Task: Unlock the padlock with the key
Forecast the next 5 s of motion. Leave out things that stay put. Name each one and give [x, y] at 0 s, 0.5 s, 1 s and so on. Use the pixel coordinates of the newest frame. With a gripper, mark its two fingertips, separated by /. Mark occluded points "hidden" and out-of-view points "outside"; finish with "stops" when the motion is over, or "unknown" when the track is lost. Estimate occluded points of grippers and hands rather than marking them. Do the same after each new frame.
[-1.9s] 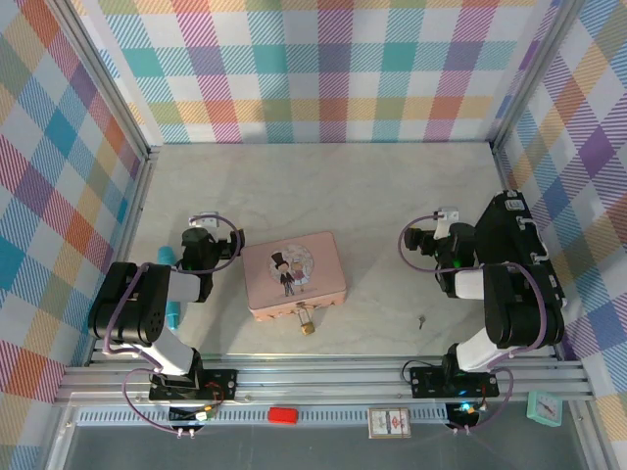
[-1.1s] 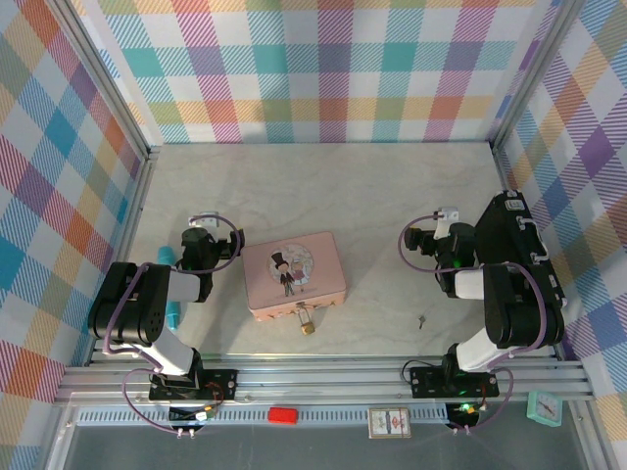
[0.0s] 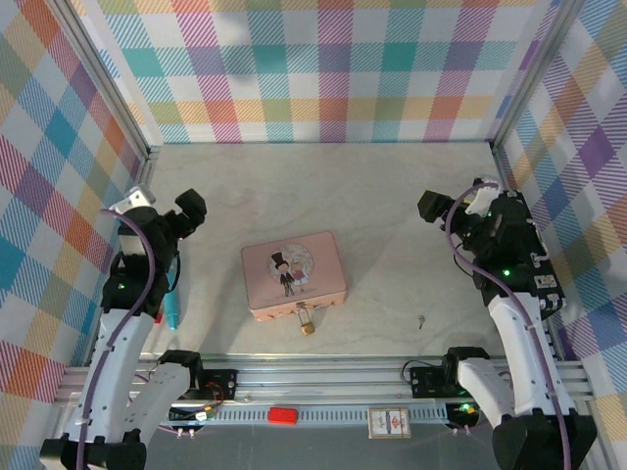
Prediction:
small metal key: [421, 322] [421, 322] [421, 322] [421, 322] [421, 322] [421, 322] [422, 321] [424, 319] hidden [350, 210] [329, 212]
robot's left gripper: [159, 216]/[190, 195] [196, 231]/[227, 217] [208, 244]/[241, 238] [206, 247]/[239, 240] [208, 249]/[242, 244] [208, 249]/[242, 245] [207, 249]/[241, 244] [209, 250]/[244, 245] [241, 243]/[270, 237] [292, 238]/[312, 228] [310, 224]/[320, 204]
robot's right gripper: [426, 193]/[456, 201] [399, 226]/[428, 238] [397, 293]/[426, 305] [408, 310]/[425, 321] [414, 313]/[424, 321] [418, 314]/[425, 319] [422, 317]/[423, 318] [412, 297]/[412, 298] [384, 243]/[384, 244] [352, 204]/[352, 204] [328, 212]/[329, 212]

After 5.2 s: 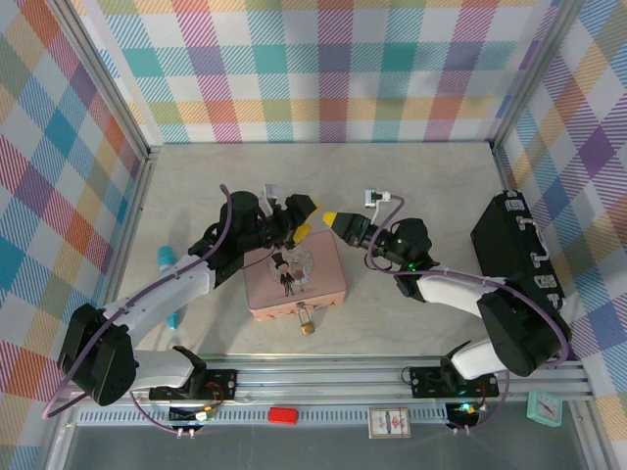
small metal key: [322, 216] [316, 220] [315, 224] [313, 228] [313, 231] [317, 229] [324, 216] [323, 218] [322, 220] stops
robot's left gripper: [310, 225]/[319, 207] [312, 225]/[320, 207] [315, 223]/[321, 210] [315, 223]/[319, 215] [312, 226]/[317, 219] [296, 230]/[307, 221] [298, 232]/[311, 242] [315, 225]/[321, 236] [316, 228]/[320, 234] [317, 230]/[318, 230] [318, 212]/[318, 213]
robot's right gripper: [326, 215]/[326, 215] [320, 218]/[320, 218] [312, 222]/[312, 222] [314, 227]/[314, 227] [316, 230]/[317, 230] [323, 221]/[324, 221] [328, 208]/[328, 208] [326, 214]/[326, 214] [325, 218]/[325, 218] [325, 218]/[325, 218] [337, 217]/[349, 220]

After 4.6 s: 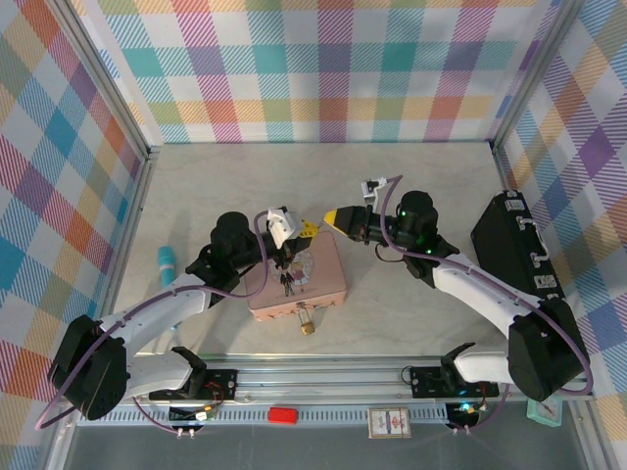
small metal key: [321, 222] [317, 221] [303, 249] [299, 264] [301, 264] [302, 264] [303, 263] [307, 263] [323, 257] [338, 256] [345, 257]
robot's left gripper: [317, 230]/[317, 230] [316, 211]/[316, 211] [297, 254]/[297, 254] [299, 261]/[299, 261] [299, 262]/[299, 262] [300, 262]/[300, 262] [299, 262]/[299, 262] [300, 257]/[300, 262] [280, 219]/[293, 232] [220, 275]/[253, 277] [232, 308]/[269, 311]
robot's right gripper: [325, 218]/[325, 218] [347, 218]/[362, 216] [331, 259]/[339, 247] [313, 270]/[316, 261] [310, 265]/[312, 258] [308, 264]/[309, 259] [308, 263]/[309, 262] [311, 263]/[311, 262] [329, 257]/[330, 257] [347, 255]/[348, 254] [349, 257]/[349, 257]

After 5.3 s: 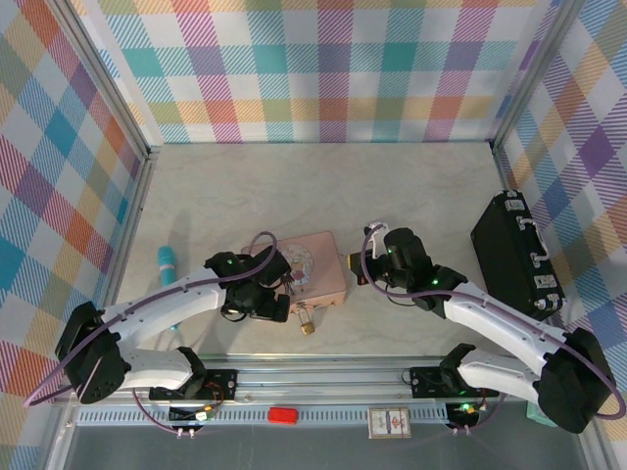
small metal key: [345, 257] [346, 255] [348, 255] [349, 255] [349, 257] [350, 258] [350, 262] [351, 265] [352, 266] [352, 272] [352, 275]
pink tin box with cartoon couple: [294, 275] [294, 273] [304, 249] [307, 231] [310, 224] [312, 217] stops
brass padlock: [306, 323] [306, 322] [310, 295] [311, 274] [311, 267] [312, 259] stops
robot's left gripper: [242, 308]/[278, 313] [250, 309]/[283, 316] [260, 286]/[291, 290] [264, 254]/[294, 254] [266, 252]/[295, 251] [287, 258]/[305, 259] [299, 262]/[315, 263] [303, 261]/[316, 262] [311, 260]/[318, 260] [317, 264]/[319, 264] [316, 265]/[319, 265]
robot's right gripper: [349, 258]/[350, 258] [350, 256]/[351, 256] [351, 257]/[351, 257] [352, 258]/[353, 258] [354, 262]/[354, 262] [353, 260]/[353, 260] [353, 263]/[354, 263] [354, 265]/[355, 265] [354, 267]/[355, 267] [355, 275]/[356, 275] [356, 276]/[357, 276]

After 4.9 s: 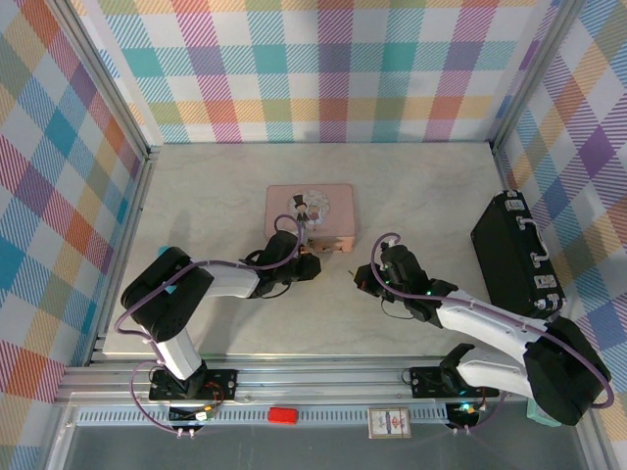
small metal key: [353, 274] [348, 277] [344, 280] [340, 283] [338, 280] [336, 275] [334, 269] [334, 266] stops
brass padlock: [312, 258] hidden hidden hidden hidden hidden [324, 254] stops
robot's left gripper: [316, 265]/[319, 265] [320, 267]/[322, 266] [321, 265]/[323, 264] [323, 263]/[326, 261] [325, 261]/[327, 259] [326, 258]/[328, 256] [328, 255]/[330, 253] stops
robot's right gripper: [356, 275]/[356, 275] [356, 278]/[357, 278] [352, 279]/[353, 280] [342, 282]/[343, 282] [339, 279]/[339, 279] [341, 271]/[341, 272] [337, 269]/[338, 269] [338, 265]/[338, 266] stops

